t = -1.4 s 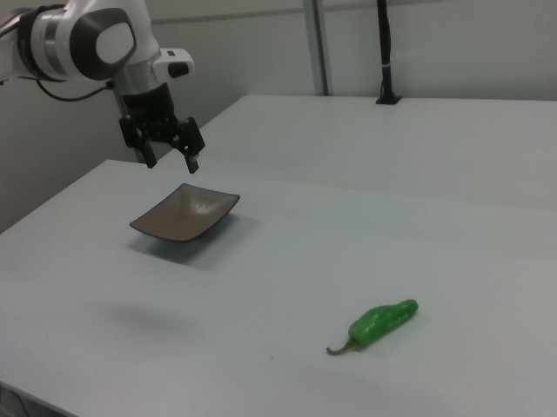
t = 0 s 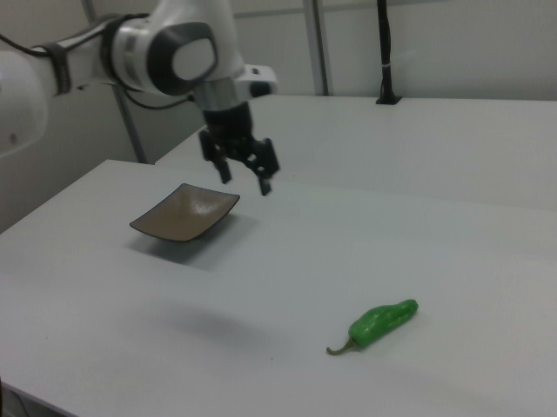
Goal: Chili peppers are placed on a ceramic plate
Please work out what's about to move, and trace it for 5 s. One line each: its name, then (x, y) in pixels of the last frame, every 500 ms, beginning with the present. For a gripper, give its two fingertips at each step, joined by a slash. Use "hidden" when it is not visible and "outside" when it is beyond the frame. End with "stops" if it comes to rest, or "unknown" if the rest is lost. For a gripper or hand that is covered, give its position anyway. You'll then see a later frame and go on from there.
green chili pepper: (379, 324) (379, 324) (379, 324) (379, 324) (379, 324) (371, 313) (350, 284) (329, 255) (281, 215) (213, 177) (192, 181)
gripper: (265, 193)/(228, 182) (338, 241)/(300, 227) (385, 276)/(347, 260) (395, 308)/(358, 291) (397, 331)/(360, 313) (391, 333)/(369, 322) (388, 331)/(374, 324) (373, 296)/(358, 289) (297, 215)/(282, 211) (221, 177)/(206, 175) (193, 176)/(179, 175)

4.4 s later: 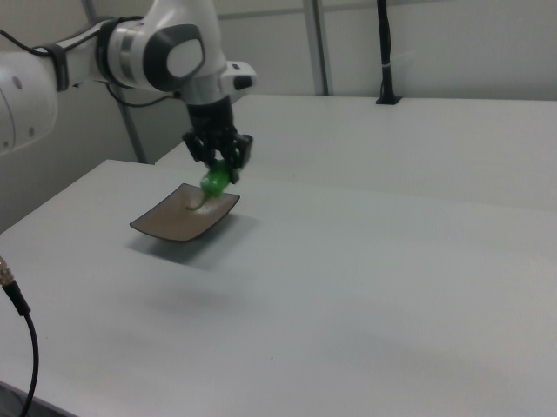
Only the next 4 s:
green chili pepper: (219, 176) (199, 180) (178, 183) (181, 193) (187, 201) (191, 206) stops
gripper: (238, 183)/(223, 181) (197, 172)/(183, 170) (187, 183)/(174, 180) (194, 195)/(182, 193) (194, 204)/(182, 201) (198, 203)/(177, 199) (198, 187)/(167, 182) (173, 163)/(138, 157) (174, 165)/(139, 156)

